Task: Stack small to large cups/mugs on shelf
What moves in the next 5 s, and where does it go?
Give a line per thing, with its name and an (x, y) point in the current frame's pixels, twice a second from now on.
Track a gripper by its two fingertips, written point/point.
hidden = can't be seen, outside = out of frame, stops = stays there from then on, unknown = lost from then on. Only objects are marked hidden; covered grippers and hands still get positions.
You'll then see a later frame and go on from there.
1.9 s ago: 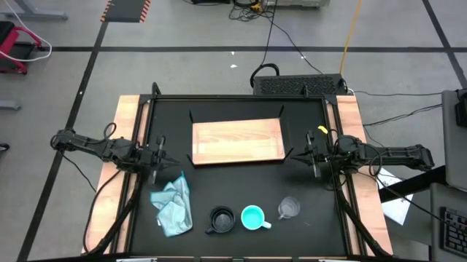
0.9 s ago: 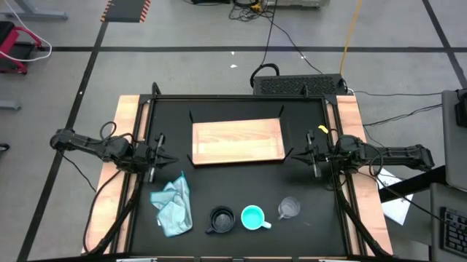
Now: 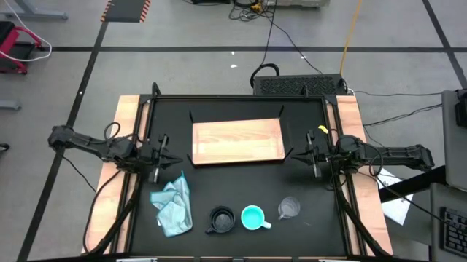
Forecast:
left gripper: (182, 159)/(182, 162) (183, 161)/(183, 163) (196, 179)/(190, 190) (212, 196)/(201, 211) (221, 210)/(211, 226) (223, 216)/(210, 228) (221, 214)/(208, 225) (220, 214)/(207, 223) (220, 216)/(207, 224) stops

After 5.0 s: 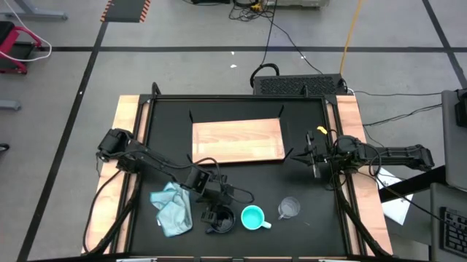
dark navy mug: (221, 220) (222, 221) (223, 210) (224, 186) (225, 162) (216, 144) (216, 143) (217, 145) (217, 144) (222, 145) (223, 147)
left gripper: (219, 218)/(208, 224) (216, 219)/(210, 223) (217, 209)/(212, 212) (218, 185)/(214, 188) (219, 160)/(215, 163) (210, 141)/(206, 144) (211, 139)/(207, 142) (214, 140)/(209, 142) (214, 139)/(210, 142) (220, 139)/(215, 142) (222, 140)/(217, 144)

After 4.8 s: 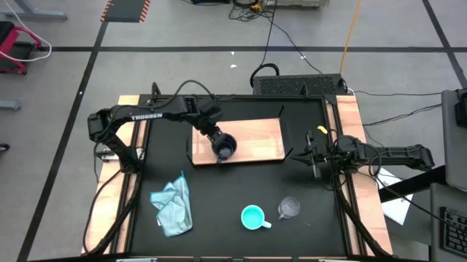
left gripper: (222, 140)/(217, 143) (223, 138)/(215, 144) (217, 134)/(206, 142) (213, 129)/(198, 138) (218, 132)/(203, 137) (218, 137)/(207, 139) (218, 138)/(209, 139) (217, 138)/(210, 138) stops

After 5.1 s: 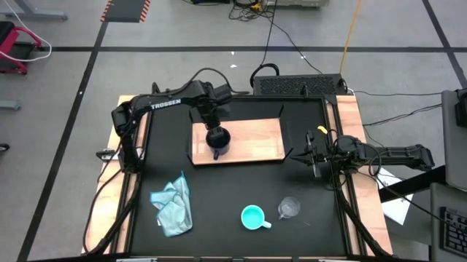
left gripper: (217, 136)/(213, 137) (212, 136)/(208, 137) (213, 137)/(208, 138) (211, 139)/(203, 140) (196, 140)/(186, 144) (189, 140)/(180, 146) (201, 149)/(199, 151) (197, 158)/(197, 160) (191, 156)/(191, 159) stops
right gripper: (290, 156)/(290, 159) (290, 156)/(290, 159) (290, 156)/(290, 159) (290, 156)/(290, 159) (290, 156)/(290, 159) (290, 156)/(290, 159) (290, 157)/(290, 160) (291, 162)/(291, 164) (292, 168)/(293, 170) (285, 179)/(286, 181) (272, 190)/(274, 192)

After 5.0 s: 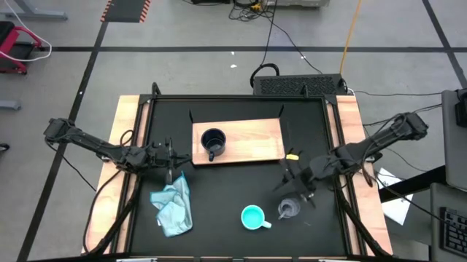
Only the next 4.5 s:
right gripper: (272, 190)/(274, 192) (262, 193)/(271, 203) (256, 194)/(268, 206) (253, 195)/(265, 208) (253, 203)/(265, 212) (254, 207)/(266, 215) (254, 208)/(266, 215) (254, 209)/(266, 215) (259, 208)/(265, 213) (260, 206)/(265, 209)

